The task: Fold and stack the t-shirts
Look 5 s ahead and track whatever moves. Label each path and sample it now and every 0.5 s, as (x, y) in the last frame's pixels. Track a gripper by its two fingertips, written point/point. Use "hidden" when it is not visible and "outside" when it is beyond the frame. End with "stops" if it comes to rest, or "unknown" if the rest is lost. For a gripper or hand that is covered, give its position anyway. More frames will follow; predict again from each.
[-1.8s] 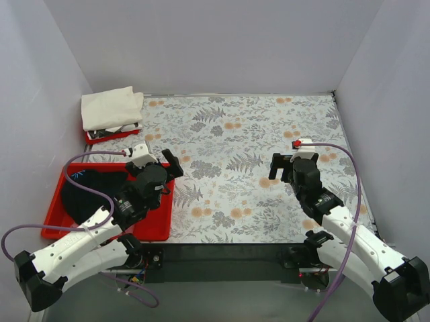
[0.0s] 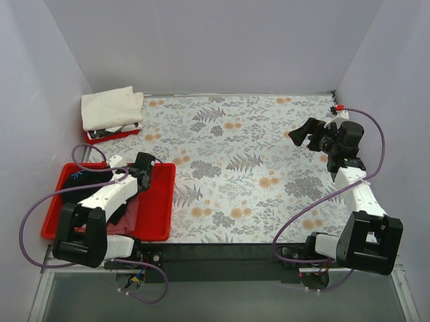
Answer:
black t-shirt: (96, 195) (101, 191) (105, 191) (114, 178) (187, 140) (218, 154) (223, 157) (229, 156) (232, 156) (240, 153) (248, 150)
robot's left gripper: (125, 195)/(128, 191) (125, 179)/(125, 178) (129, 179)/(132, 175) (130, 169)/(130, 169) (208, 85)/(208, 85) (233, 140)/(241, 140) (216, 137)/(236, 139) (206, 167)/(224, 167) (218, 171)/(219, 172) (227, 158)/(227, 158) (221, 104)/(230, 105)
robot's right gripper: (291, 133)/(307, 136) (291, 133)/(306, 136) (290, 135)/(305, 138) (289, 135)/(304, 138) (290, 134)/(305, 136) (301, 137)/(320, 140) (294, 144)/(311, 146) (263, 151)/(278, 151) (259, 152)/(263, 152) (264, 140)/(264, 140) (275, 130)/(275, 130)

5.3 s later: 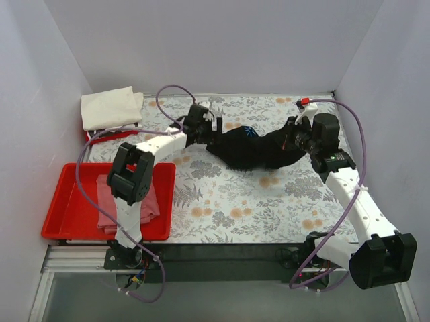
black t-shirt: (254, 148) (250, 148) (247, 148) (246, 148) (243, 146) (251, 146) (259, 150) (259, 155) stops
robot's left gripper: (204, 141)/(222, 141) (206, 149)/(224, 150) (203, 152)/(214, 150) (208, 155)/(210, 154) (204, 149)/(204, 149) (197, 126)/(197, 126) (205, 146)/(213, 145) (192, 140)/(208, 137) (189, 144)/(201, 141) (190, 147)/(201, 144) (193, 149)/(204, 146)
robot's right gripper: (272, 135)/(272, 135) (274, 134)/(274, 134) (277, 133)/(277, 133) (277, 133)/(277, 133) (283, 136)/(283, 136) (309, 125)/(309, 125) (293, 136)/(300, 136) (301, 140)/(316, 142) (306, 149)/(319, 153) (309, 147)/(317, 151) (308, 147)/(312, 149)

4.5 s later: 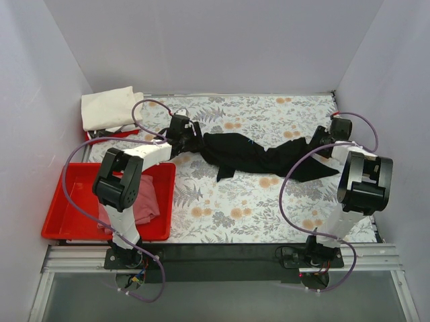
black t-shirt: (260, 156) (260, 156) (260, 156) (249, 155) (249, 156) (250, 157) (250, 157) (254, 155) (258, 145) (258, 132) (264, 142)
robot's left gripper: (191, 147)/(202, 144) (194, 150)/(204, 147) (195, 145)/(195, 145) (190, 124)/(190, 124) (192, 137)/(192, 137) (194, 140)/(194, 140) (194, 141)/(194, 141) (190, 141)/(190, 141) (182, 118)/(182, 118) (165, 86)/(165, 86) (172, 95)/(172, 95)
robot's right gripper: (308, 147)/(315, 150) (310, 148)/(310, 148) (318, 136)/(318, 136) (334, 115)/(334, 115) (305, 147)/(312, 150) (301, 149)/(307, 152) (301, 149)/(302, 149) (309, 135)/(309, 135) (324, 105)/(324, 105) (371, 85)/(371, 85) (381, 92)/(381, 92)

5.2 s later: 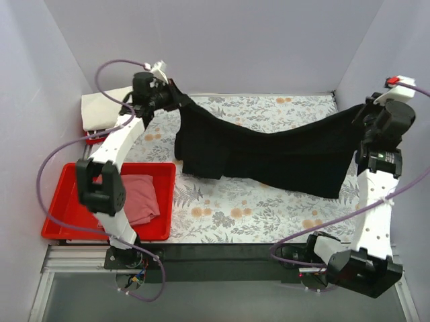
black t-shirt: (267, 152) (267, 160) (267, 160) (267, 160) (267, 160) (260, 160) (250, 160) stops
robot's left gripper: (189, 103)/(190, 102) (192, 139)/(207, 137) (184, 169)/(199, 168) (186, 175)/(200, 174) (188, 176)/(190, 176) (190, 170)/(190, 170) (156, 118)/(156, 118) (153, 128)/(153, 128) (154, 132)/(154, 132) stops
robot's right gripper: (363, 105)/(363, 105) (345, 130)/(345, 130) (344, 131)/(344, 131) (343, 131)/(343, 131) (342, 133)/(342, 133) (339, 135)/(339, 135) (303, 140)/(303, 140) (299, 151)/(309, 153) (298, 167)/(304, 168) (299, 169)/(306, 170) (301, 167)/(304, 167)

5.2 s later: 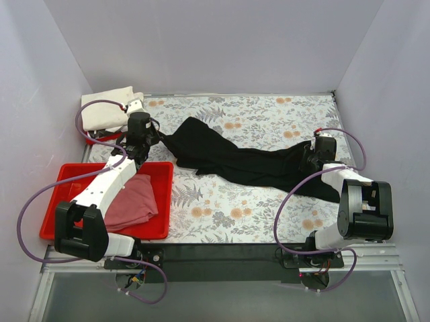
black t-shirt: (251, 161) (251, 161) (252, 161) (259, 159) (216, 159) (159, 161) (169, 179) (170, 182) stops
robot's left gripper: (154, 133)/(154, 133) (154, 133)/(154, 133) (154, 133)/(154, 133) (153, 117)/(153, 117) (141, 70)/(141, 70) (107, 65)/(107, 65) (158, 115)/(158, 115) (135, 122)/(135, 122) (132, 128)/(132, 128) stops
robot's right gripper: (301, 166)/(304, 167) (300, 168)/(302, 169) (308, 160)/(308, 160) (329, 125)/(329, 125) (371, 75)/(371, 75) (400, 75)/(400, 75) (283, 154)/(283, 154) (214, 199)/(215, 198) (185, 219)/(191, 209) (179, 225)/(189, 208) (179, 212)/(183, 206)

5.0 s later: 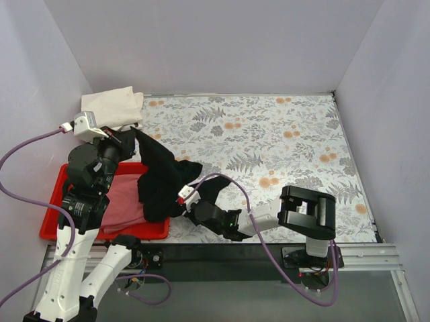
black t-shirt: (171, 184) (173, 180) (186, 175) (196, 176) (200, 177) (200, 177) (201, 177) (204, 177) (209, 175) (216, 147) (232, 121)
robot's left gripper: (133, 130)/(133, 130) (134, 130)/(134, 130) (136, 131)/(136, 131) (149, 139)/(149, 139) (147, 139)/(147, 139) (148, 139)/(148, 139) (149, 139)/(149, 139) (149, 139)/(149, 139) (147, 138)/(147, 138) (147, 125)/(147, 125) (152, 75)/(152, 75)
robot's right gripper: (186, 207)/(186, 207) (200, 190)/(200, 190) (247, 162)/(247, 162) (276, 160)/(276, 160) (264, 175)/(269, 173) (265, 173)/(265, 173) (265, 173)/(269, 172) (272, 172)/(272, 172) (285, 156)/(285, 156) (302, 124)/(302, 124) (340, 60)/(340, 60)

